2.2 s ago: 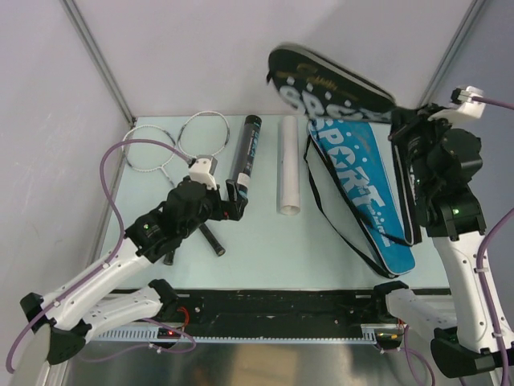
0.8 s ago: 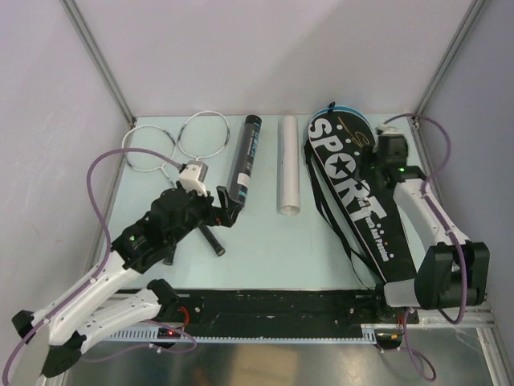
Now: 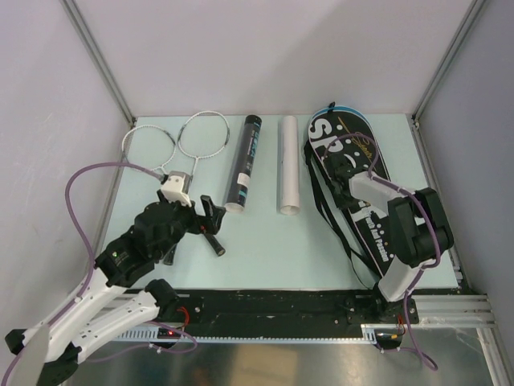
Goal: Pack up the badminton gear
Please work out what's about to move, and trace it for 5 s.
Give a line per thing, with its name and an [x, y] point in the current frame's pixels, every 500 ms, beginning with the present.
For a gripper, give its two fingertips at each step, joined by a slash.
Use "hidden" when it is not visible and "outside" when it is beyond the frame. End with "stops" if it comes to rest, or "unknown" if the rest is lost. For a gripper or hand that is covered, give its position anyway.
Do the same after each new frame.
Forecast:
black racket bag: [357, 188] [358, 188] [359, 191] [356, 192] [353, 193] [353, 193] [352, 193] [352, 193] [351, 193] [348, 194] [346, 196]
white badminton racket: [174, 187] [174, 187] [174, 187] [174, 187] [174, 187] [174, 187] [174, 181] [174, 171] [190, 169] [238, 182] [265, 205]
robot's left gripper: [196, 203]/[223, 208] [186, 205]/[215, 206] [170, 216]/[195, 207] [186, 220]/[204, 206] [189, 223]/[206, 211] [190, 222]/[202, 213] [195, 216]/[198, 214] [188, 201]/[190, 199] [187, 198]/[190, 196] [223, 215]/[227, 215] [246, 238]/[250, 239]
robot's right gripper: [347, 206]/[350, 205] [351, 197]/[351, 197] [352, 183]/[352, 183] [348, 180]/[348, 180] [346, 181]/[346, 181] [346, 180]/[346, 180] [347, 180]/[347, 180] [347, 180]/[347, 180] [346, 179]/[346, 179] [341, 179]/[341, 179] [341, 181]/[341, 181]

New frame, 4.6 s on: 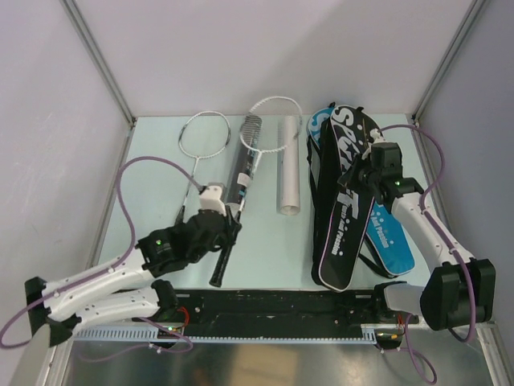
black racket bag: [347, 195] [346, 196] [344, 198] [340, 200] [338, 211] [338, 215] [339, 216] [340, 217] [340, 217] [342, 215] [347, 210]
white badminton racket: [251, 185] [268, 207] [279, 213] [300, 216] [314, 212] [318, 213] [321, 216] [323, 219] [324, 218] [326, 216] [330, 209]
robot's left gripper: [234, 224]/[238, 224] [248, 240]/[252, 241] [257, 248]/[260, 250] [280, 245]/[284, 247] [296, 235]/[300, 237] [312, 234]/[317, 235] [305, 242]/[320, 248] [287, 265]/[302, 271] [301, 270]/[314, 275] [307, 266]/[307, 266] [318, 250]/[320, 251]
robot's right gripper: [340, 180]/[340, 180] [342, 180]/[342, 180] [341, 180]/[341, 180] [334, 179]/[334, 179] [323, 194]/[323, 194] [325, 196]/[325, 196] [329, 202]/[329, 202] stops

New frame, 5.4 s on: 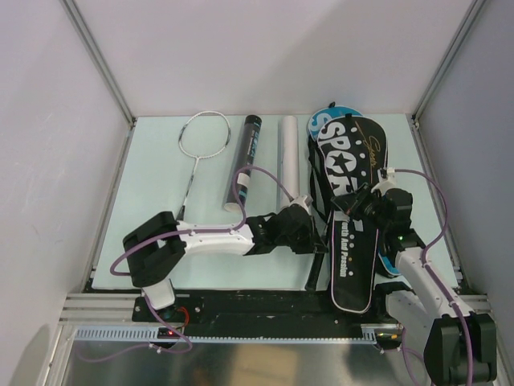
black racket bag: [352, 206] [348, 197] [344, 189] [342, 188] [341, 188] [353, 189] [361, 194] stops
white badminton racket: [334, 203] [331, 193] [329, 185] [329, 184] [329, 183] [342, 183] [351, 186] [348, 189] stops
robot's left gripper: [322, 248]/[325, 248] [318, 230]/[321, 229] [318, 224]/[320, 224] [316, 224]/[319, 223] [316, 223]/[319, 223] [324, 219]/[326, 219] [326, 221]/[329, 221] [316, 228]/[324, 228] [305, 236]/[314, 238] [299, 249]/[310, 254] [293, 242]/[304, 248]
robot's right gripper: [333, 198]/[333, 198] [334, 198]/[342, 201] [326, 231]/[340, 232] [331, 237]/[344, 237] [336, 235]/[336, 235] [334, 229]/[334, 229] [330, 226]/[330, 226] [327, 228]/[327, 228] stops

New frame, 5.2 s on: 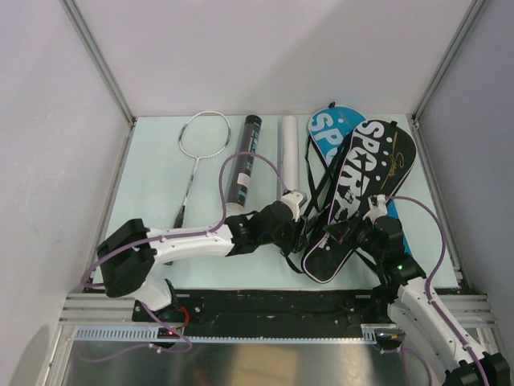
robot's left gripper: [295, 237]/[307, 242] [293, 240]/[304, 245] [298, 241]/[302, 244] [305, 244]/[309, 245] [321, 242]/[321, 242] [322, 243]/[322, 243] [314, 224]/[317, 225] [312, 243]/[313, 244] [320, 250]/[321, 250] [314, 241]/[319, 242] [310, 219]/[320, 220]

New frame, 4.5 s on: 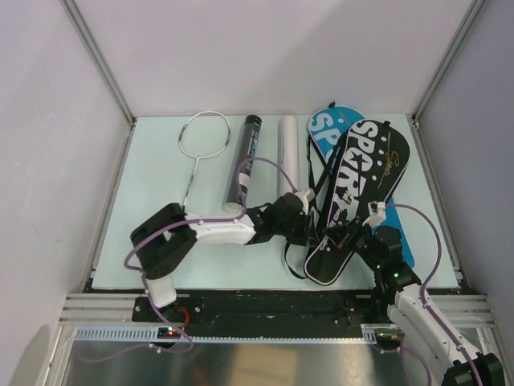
black racket bag: [358, 197] [357, 197] [357, 198] [358, 197] [360, 198] [363, 199] [366, 201] [366, 203] [366, 205] [363, 199] [349, 187]
white badminton racket: [353, 189] [352, 189] [352, 189] [352, 189] [351, 189] [349, 192] [348, 196] [348, 197] [350, 198] [349, 195] [338, 189]
robot's left gripper: [315, 242]/[319, 242] [310, 219]/[320, 220] [319, 230]/[329, 231] [331, 233]/[331, 233] [327, 224]/[327, 224] [325, 211]/[325, 211] [334, 219]/[337, 220] [298, 216]/[308, 219] [307, 238]/[315, 242] [314, 243]/[318, 244] [304, 228]/[307, 228]
robot's right gripper: [324, 229]/[324, 229] [327, 226]/[327, 226] [328, 225]/[328, 225] [328, 228]/[328, 228] [337, 230]/[337, 230] [339, 226]/[339, 226] [338, 226]/[338, 226] [337, 233]/[337, 233] [334, 238]/[334, 238] [330, 232]/[330, 232] [311, 210]/[311, 210]

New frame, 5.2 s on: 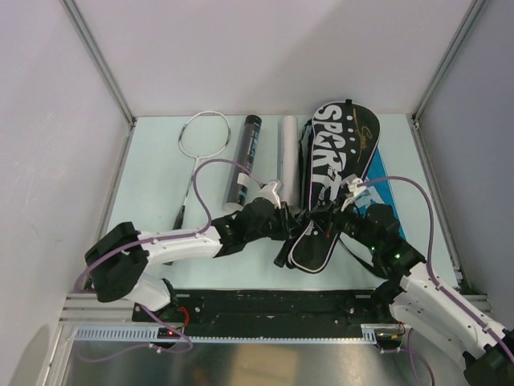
black racket bag: [334, 181] [355, 191] [365, 195] [365, 195] [366, 183] [369, 161] [342, 163] [316, 174] [319, 186] stops
white badminton racket: [325, 184] [349, 189] [360, 191] [361, 191] [362, 180] [363, 161] [336, 164] [310, 174] [312, 185] stops
robot's left gripper: [300, 228]/[303, 228] [324, 234]/[327, 234] [333, 237]/[335, 236] [334, 236]/[336, 234] [334, 233]/[336, 230] [331, 211]/[334, 210] [305, 193]/[309, 193] [293, 215]/[297, 214] [295, 226]/[305, 225] [288, 225]/[301, 225] [286, 247]/[292, 247]
robot's right gripper: [308, 212]/[308, 212] [323, 230]/[323, 230] [325, 229]/[325, 229] [327, 227]/[327, 227] [327, 225]/[327, 225] [327, 204]/[327, 204] [304, 191]/[304, 191] [297, 214]/[297, 214] [301, 222]/[301, 222] stops

